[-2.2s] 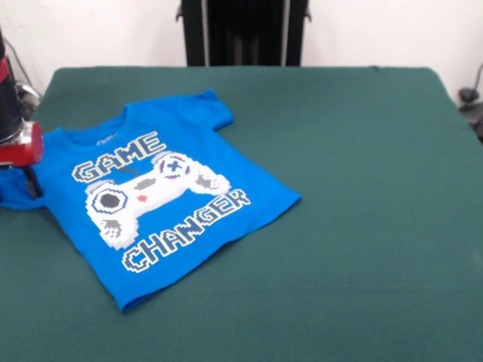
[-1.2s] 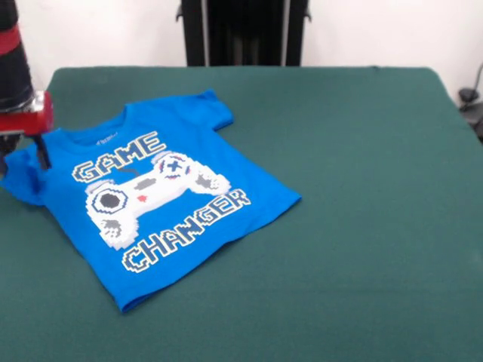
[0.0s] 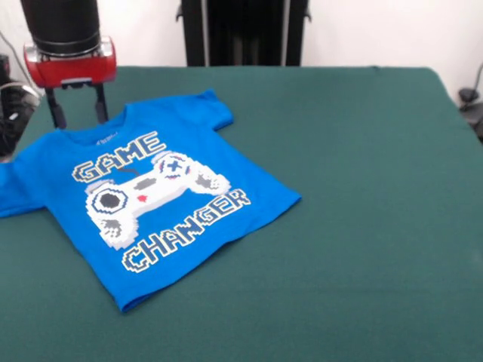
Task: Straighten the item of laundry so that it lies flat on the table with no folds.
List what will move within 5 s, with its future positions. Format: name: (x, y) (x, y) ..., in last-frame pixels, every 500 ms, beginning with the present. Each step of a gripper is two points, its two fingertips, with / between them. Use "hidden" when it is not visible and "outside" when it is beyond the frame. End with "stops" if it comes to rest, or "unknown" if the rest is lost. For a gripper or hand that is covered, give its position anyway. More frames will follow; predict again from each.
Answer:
gripper: (101, 123)/(70, 127) (122, 128)/(92, 132) (163, 126)/(136, 130) (198, 119)/(172, 122) (207, 112)/(182, 115) (213, 108)/(189, 111) (237, 106)/(215, 110) (253, 97)/(231, 101) (253, 98)/(232, 102) (245, 93)/(223, 96) (237, 90)/(214, 92)

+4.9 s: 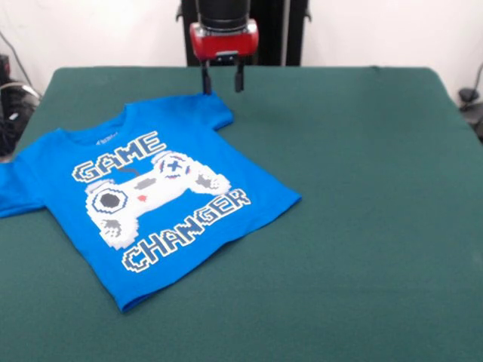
gripper: (237, 90)/(214, 92) (237, 90)/(213, 92) (238, 94)/(216, 97) (238, 105)/(216, 108) (235, 106)/(214, 108) (216, 108)/(216, 108) (217, 108)/(217, 108) (219, 107)/(219, 107) (221, 102)/(221, 102) stops

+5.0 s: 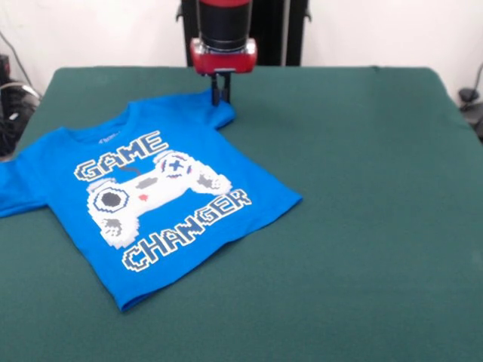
blue printed t-shirt: (149, 186) (149, 187) (149, 187) (157, 183) (173, 173) (182, 167) stops
gripper: (222, 103)/(222, 103) (224, 109)/(224, 109) (224, 109)/(224, 109) (231, 106)/(231, 106) (268, 100)/(268, 100) (274, 99)/(274, 99) (291, 96)/(270, 98) (292, 96)/(270, 98) (278, 88)/(255, 90) (252, 88)/(229, 88) (213, 102)/(188, 100)

